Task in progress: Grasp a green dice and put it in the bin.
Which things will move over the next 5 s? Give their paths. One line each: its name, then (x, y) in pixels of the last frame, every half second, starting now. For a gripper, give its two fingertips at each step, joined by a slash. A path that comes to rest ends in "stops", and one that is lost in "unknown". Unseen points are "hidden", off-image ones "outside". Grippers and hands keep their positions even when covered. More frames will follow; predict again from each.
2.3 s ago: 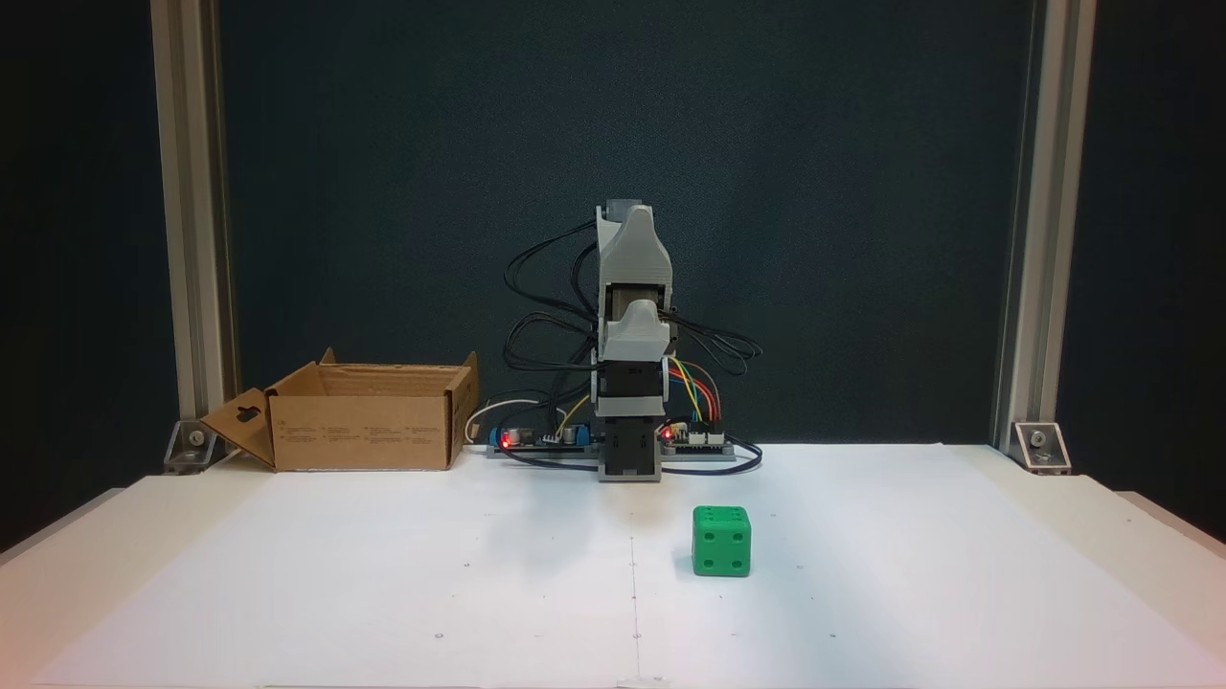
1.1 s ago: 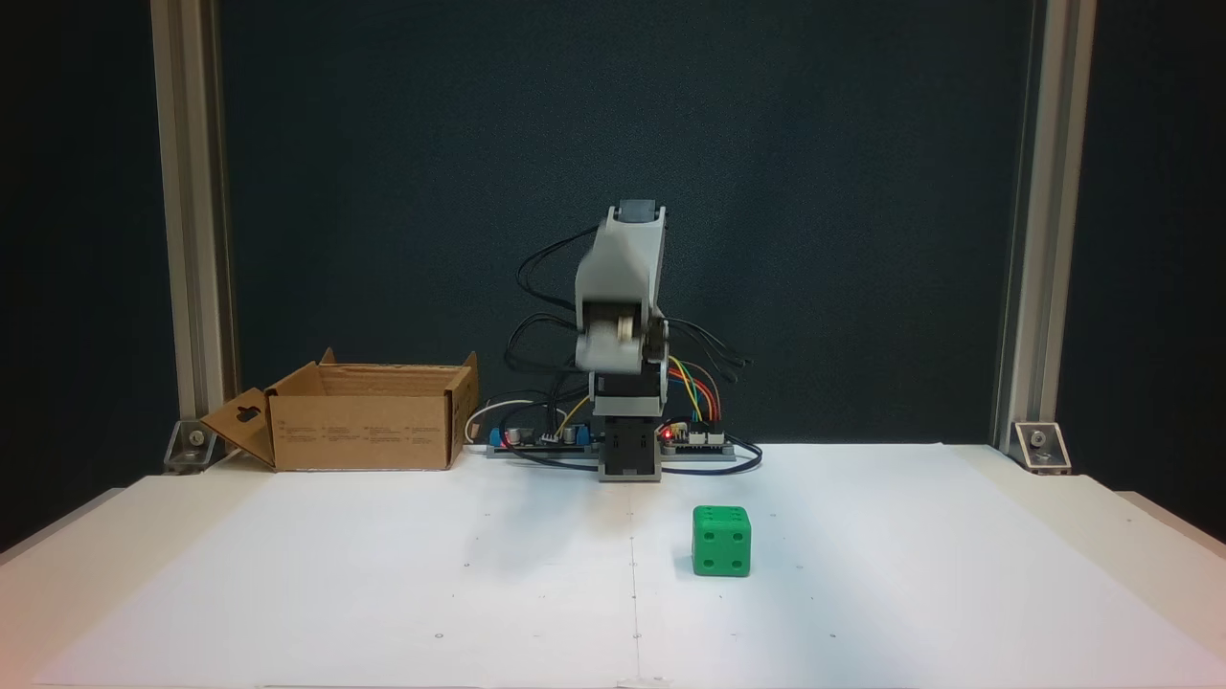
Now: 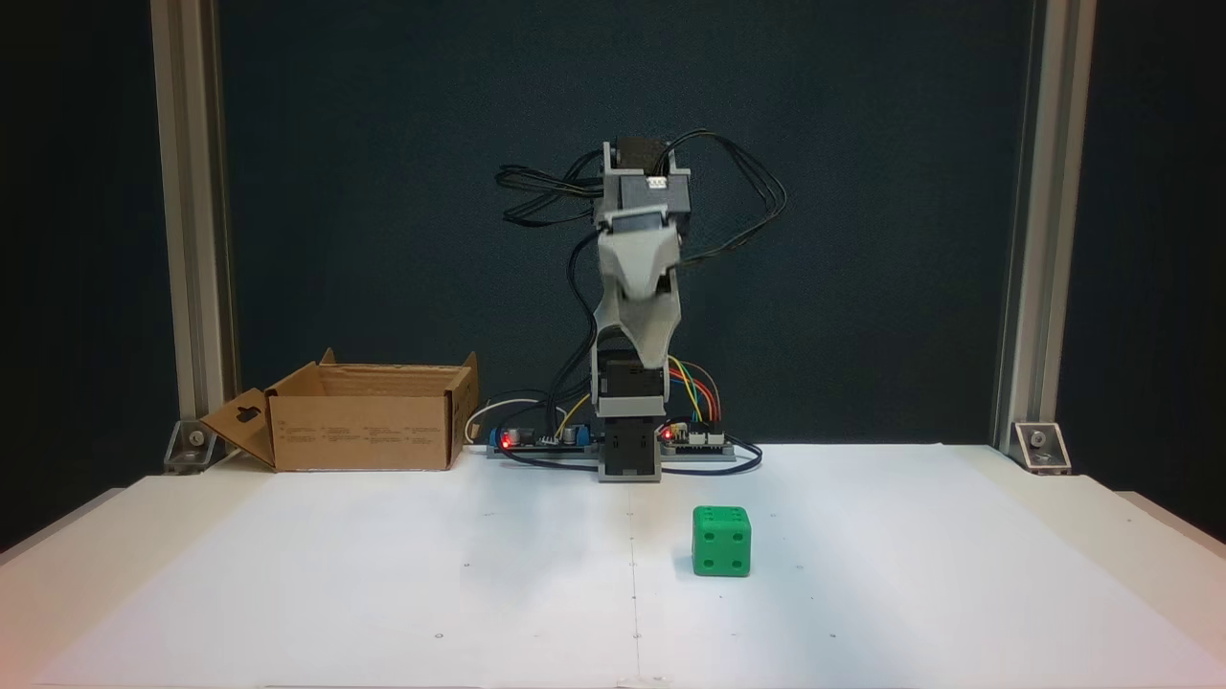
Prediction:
gray robot gripper: (642, 293)/(651, 364) (672, 368)/(674, 382) (692, 406)/(690, 401) (695, 425)/(692, 417) (693, 446)/(696, 438) (691, 466)/(699, 458) (690, 478)/(702, 472) (697, 499)/(705, 492) (710, 541)/(711, 528) (716, 563)/(716, 544) (716, 578)/(718, 553)

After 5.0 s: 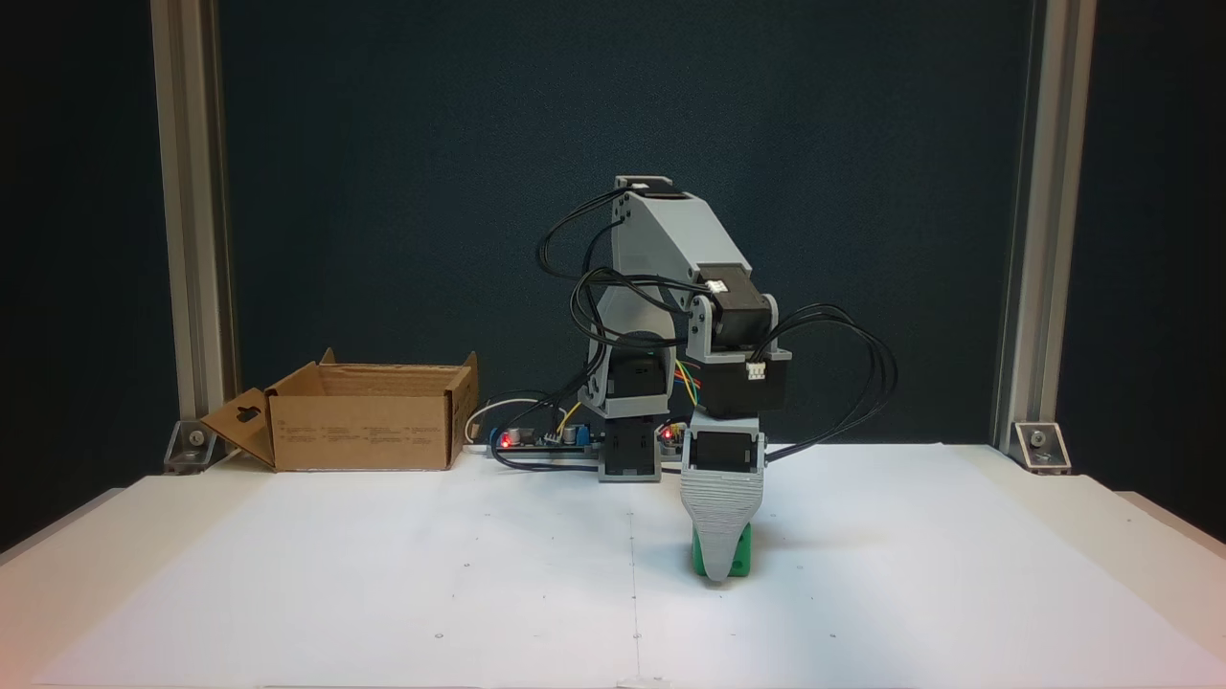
green dice: (722, 542) (722, 541) (713, 517) (675, 404) (574, 333) (469, 313) (409, 318) (374, 322) hidden hidden hidden
gray robot gripper: (716, 578)/(718, 553) (715, 578)/(715, 553) (702, 552)/(706, 532) (655, 435)/(669, 424) (539, 356)/(579, 357) (423, 330)/(487, 339) (375, 332)/(430, 341) (336, 328)/(395, 343) (305, 308)/(386, 338) (371, 289)/(438, 329) (556, 335)/(576, 356)

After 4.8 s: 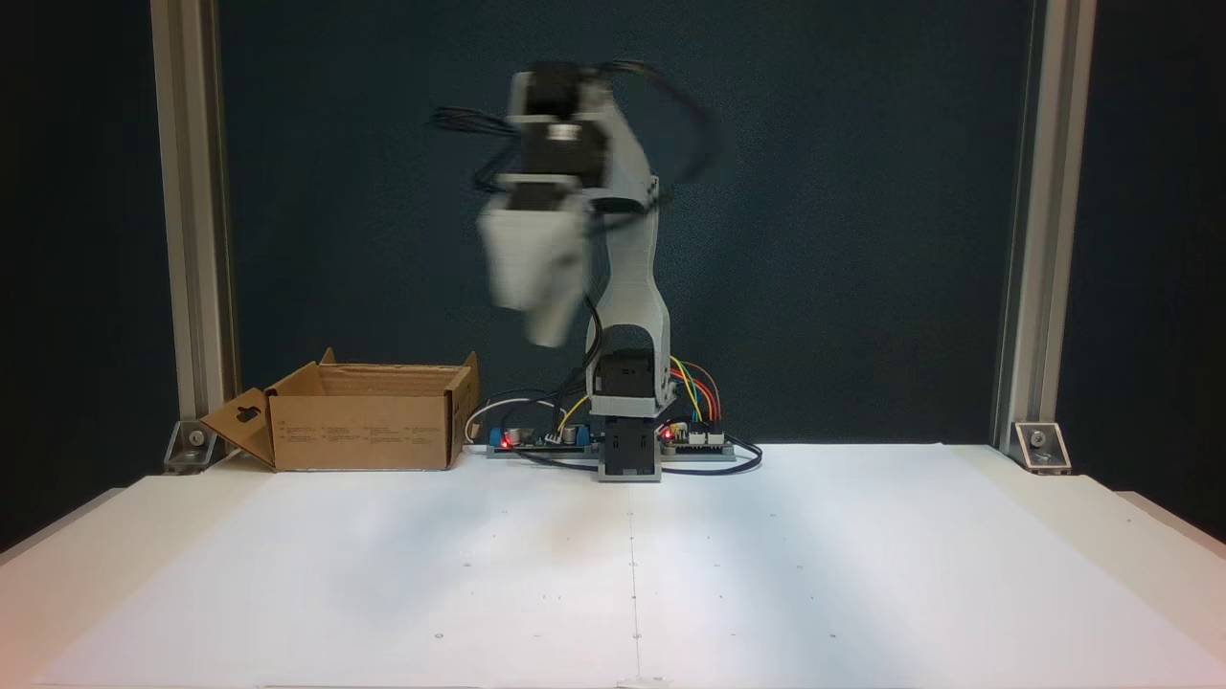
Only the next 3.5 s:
gray robot gripper: (513, 302)/(546, 343) (621, 383)/(621, 375) (615, 364)/(614, 394) (609, 344)/(607, 413) (603, 325)/(600, 433) (612, 303)/(610, 382) (621, 281)/(620, 330) (630, 258)/(630, 279)

